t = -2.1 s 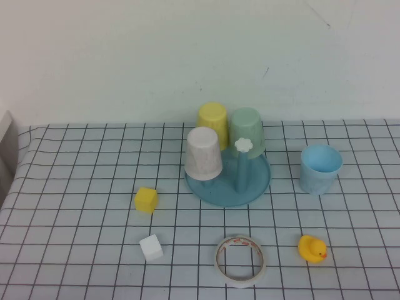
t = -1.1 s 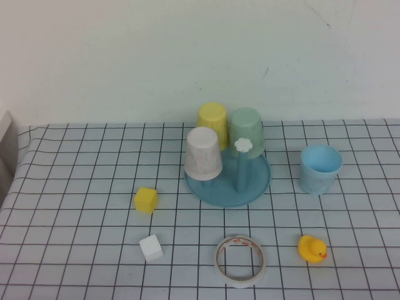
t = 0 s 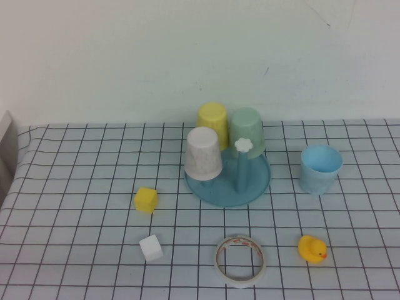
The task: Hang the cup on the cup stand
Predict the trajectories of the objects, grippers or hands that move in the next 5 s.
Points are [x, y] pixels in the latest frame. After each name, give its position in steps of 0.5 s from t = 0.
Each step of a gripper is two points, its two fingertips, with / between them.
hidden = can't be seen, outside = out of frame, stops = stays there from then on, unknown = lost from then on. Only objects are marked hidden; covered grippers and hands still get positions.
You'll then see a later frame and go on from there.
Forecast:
light blue plastic cup: [321, 169] [321, 169] [321, 169] [321, 169] [321, 169] [321, 169] [320, 171] [299, 148] [249, 80] [199, 13] [93, 96]
robot's left gripper: outside outside outside outside outside outside outside [0, 243]/[0, 243] outside outside outside
robot's right gripper: outside outside outside outside [393, 157]/outside [325, 146]/[344, 136] [324, 160]/[332, 156] [329, 179]/[330, 179] [342, 72]/[343, 72] [217, 2]/[218, 2] [116, 84]/[117, 83]

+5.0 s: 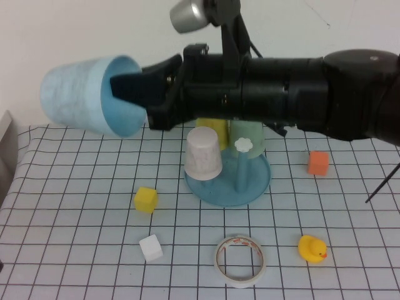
light blue plastic cup: [93, 96] [98, 137] [96, 149] [98, 161] [98, 185] [91, 208] [78, 206] [58, 207] [46, 216] [43, 200] [42, 165]
robot's left gripper: outside [5, 211]/[5, 211] [39, 214]/[39, 214] [31, 208]/[20, 184] [33, 209]/[18, 181] [56, 227]/[43, 179] [55, 225]/[39, 175] [51, 222]/[33, 173] [49, 218]/[35, 176] [31, 207]/[28, 170] [3, 177]/[15, 148]
robot's right gripper: [116, 84]/[117, 83] [119, 127]/[120, 127] [115, 133]/[116, 132] [114, 135]/[115, 133] [104, 156]/[104, 154] [90, 178]/[90, 176] [80, 183]/[80, 181] [47, 181]/[46, 179] [45, 186]/[45, 184] [62, 187]/[58, 152] [119, 113]/[126, 78]

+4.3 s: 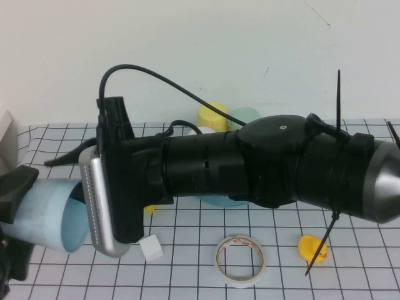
light blue plastic cup: [43, 214] [42, 179] [42, 144] [75, 121] [159, 117] [214, 122] [234, 129] [245, 137] [244, 149] [241, 158] [241, 158]
robot's left gripper: [40, 213]/[31, 173] [20, 196]/[26, 163] outside/[18, 117] [41, 75]/[90, 86] [150, 73]/[185, 84] [218, 93]/[248, 105] [229, 103]/[256, 113] [238, 118]/[264, 131] [238, 119]/[264, 134] [233, 95]/[259, 112] outside
robot's right gripper: [56, 186]/[52, 164] [87, 162]/[86, 127] [174, 60]/[188, 34] [273, 118]/[273, 118] [256, 218]/[256, 218] [334, 229]/[334, 229] outside outside outside outside outside

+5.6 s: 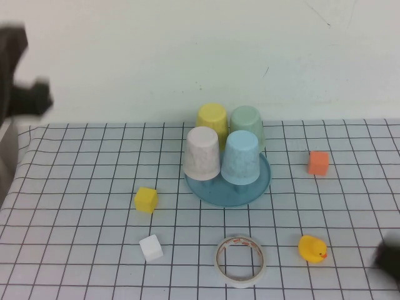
robot's left gripper: [20, 39]/[20, 39] [46, 135]/[47, 135] [45, 127]/[45, 127] [41, 125]/[41, 125] outside outside outside outside outside outside outside
robot's right gripper: [377, 250]/[377, 250] outside [395, 295]/[395, 295] outside outside stops

